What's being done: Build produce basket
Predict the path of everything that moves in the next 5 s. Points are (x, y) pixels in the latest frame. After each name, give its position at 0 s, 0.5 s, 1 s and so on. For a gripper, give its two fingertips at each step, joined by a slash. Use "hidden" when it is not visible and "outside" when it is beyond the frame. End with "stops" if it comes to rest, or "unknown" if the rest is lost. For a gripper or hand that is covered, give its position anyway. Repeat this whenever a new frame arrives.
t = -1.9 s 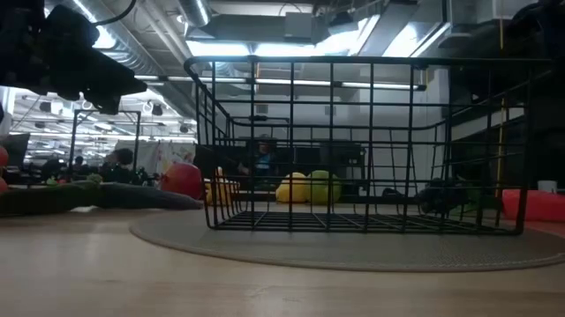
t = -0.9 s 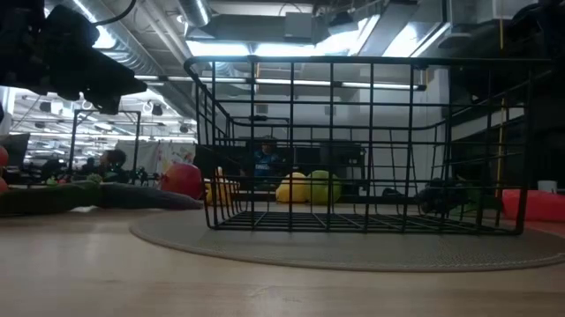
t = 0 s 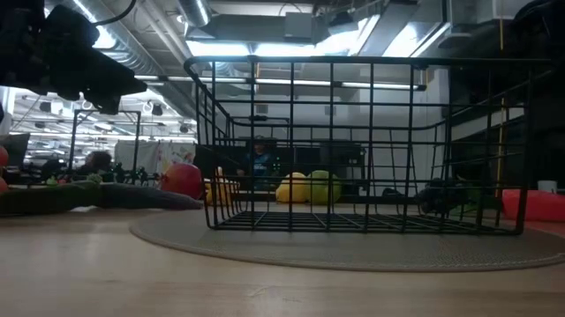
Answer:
robot's left gripper: (146, 85)/(135, 74) (146, 85)/(135, 74) (146, 85)/(135, 75) (146, 85)/(135, 75) (146, 85)/(135, 75) (145, 78)/(134, 60) outside (135, 30)/(117, 6) (86, 50)/(61, 24) outside outside

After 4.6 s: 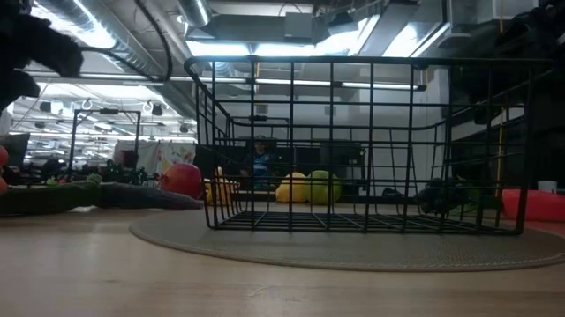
orange cluster with leaves: hidden hidden hidden hidden hidden hidden (18, 123) (184, 13) (278, 16) (314, 178) (316, 178)
robot's left gripper: outside outside outside outside outside outside outside outside (274, 6)/(274, 6) (278, 46)/(278, 46) (214, 46)/(215, 48)

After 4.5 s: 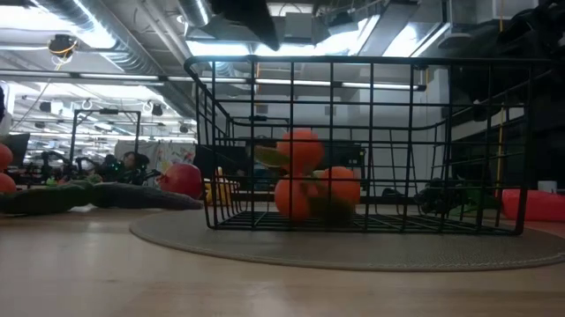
green cucumber: (43, 199) (43, 199) (43, 199) (43, 199) (43, 199) (43, 199) (43, 199) (46, 198) (63, 198) (106, 163) (162, 105)
robot's left gripper: (278, 46)/(278, 46) (214, 46)/(215, 48) (154, 76)/(154, 78) (134, 136)/(134, 139) (116, 133)/(114, 134) (89, 132)/(91, 130) (74, 139)/(81, 137) (57, 173)/(70, 174) (39, 197)/(52, 205) (59, 202)/(67, 209) (77, 159)/(78, 160)

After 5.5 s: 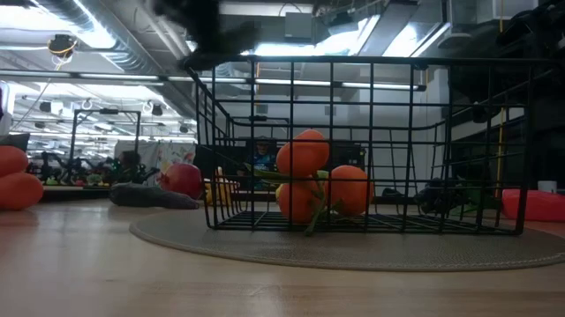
green cucumber: (218, 48) (274, 135) (320, 205) stops
orange cluster with leaves: (14, 180) (14, 180) (14, 180) (14, 180) (14, 180) (14, 180) (32, 180) (78, 182) (137, 183) (139, 182) (146, 184)
dark purple eggplant: (152, 196) (152, 196) (152, 196) (152, 196) (152, 196) (152, 196) (157, 196) (170, 196) (191, 197) (192, 197) (200, 197)
red pomegranate: (182, 182) (182, 182) (182, 182) (182, 182) (182, 182) (182, 182) (182, 182) (182, 182) (190, 182) (192, 182) (197, 183)
robot's left gripper: (216, 60)/(217, 59) (286, 32)/(289, 27) (274, 34)/(277, 31) (221, 55)/(221, 58) (104, 65)/(98, 65) outside outside outside (122, 191)/(125, 193) (63, 120)/(68, 126) (102, 195)/(116, 197)

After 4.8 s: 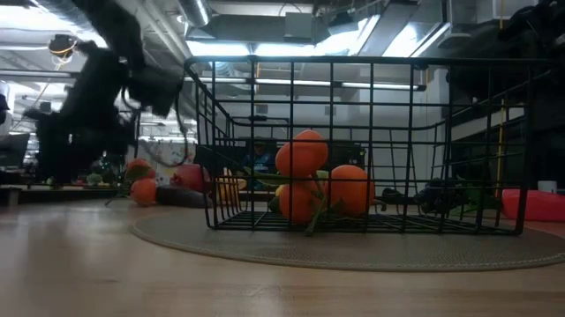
orange cluster with leaves: (139, 182) (156, 186) (173, 190) (188, 193) (209, 194) (233, 195) (235, 195) stops
dark purple eggplant: (192, 197) (211, 198) (229, 198) (241, 198) (256, 198) (279, 198) (281, 198) stops
red pomegranate: (192, 182) (204, 183) (216, 184) (223, 185) (224, 185) (224, 185) (224, 185) hidden hidden hidden hidden
yellow banana bunch: (227, 188) (235, 188) (244, 188) (249, 188) (256, 188) (268, 188) (268, 188) hidden hidden hidden hidden
yellow lemon: (294, 188) (294, 188) (294, 188) (294, 188) (295, 188) (296, 188) (296, 188) (306, 188) (316, 187) hidden hidden
robot's left gripper: (45, 177)/(57, 184) (177, 180)/(188, 177) (196, 156)/(204, 152) (143, 173)/(155, 177) (201, 201)/(214, 200) (255, 165)/(266, 159) (195, 154)/(207, 155) (230, 198)/(242, 195) (272, 184)/(283, 177) (259, 96)/(266, 86) (204, 38)/(204, 25)

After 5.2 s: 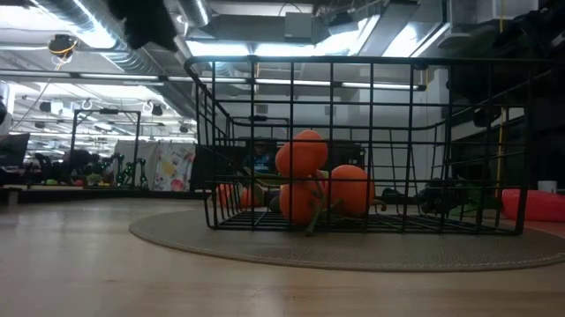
robot's left gripper: (179, 50)/(178, 36) (163, 72)/(161, 58) (161, 73)/(159, 59) (161, 73)/(159, 60) (161, 73)/(159, 60) (161, 74)/(159, 60) (160, 77)/(158, 63) (158, 80)/(156, 67) stops
robot's right gripper: (451, 77)/(442, 88) (447, 53)/(438, 66) (458, 4)/(447, 20) outside (544, 17)/(536, 38) (500, 61)/(499, 68) (480, 82)/(480, 85) (514, 87)/(513, 91) (541, 145)/(534, 148) (529, 166)/(524, 166) (535, 191)/(526, 185)

